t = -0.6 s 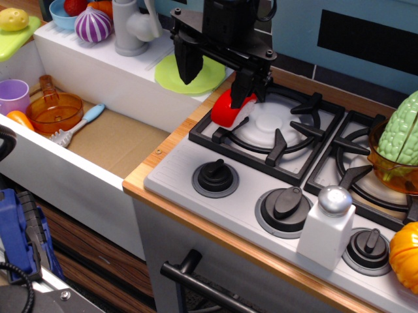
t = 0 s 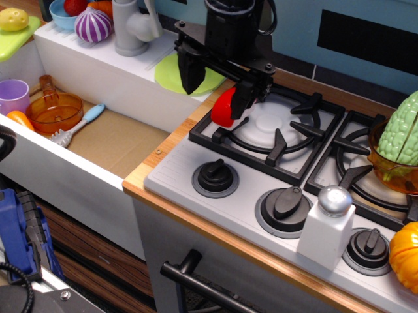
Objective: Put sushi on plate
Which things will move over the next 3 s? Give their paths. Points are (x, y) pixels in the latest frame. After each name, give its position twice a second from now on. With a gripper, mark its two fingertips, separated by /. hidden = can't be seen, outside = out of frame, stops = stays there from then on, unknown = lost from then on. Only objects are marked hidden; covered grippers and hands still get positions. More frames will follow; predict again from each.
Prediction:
red and white sushi: (233, 109) (233, 109) (233, 109) (225, 96) (212, 76) (189, 60) (184, 51)
black robot gripper: (189, 93)/(236, 119) (196, 89)/(239, 113) (201, 95)/(241, 117) (199, 95)/(234, 115) (194, 80)/(221, 98) (172, 63)/(194, 80) (166, 53)/(185, 69)

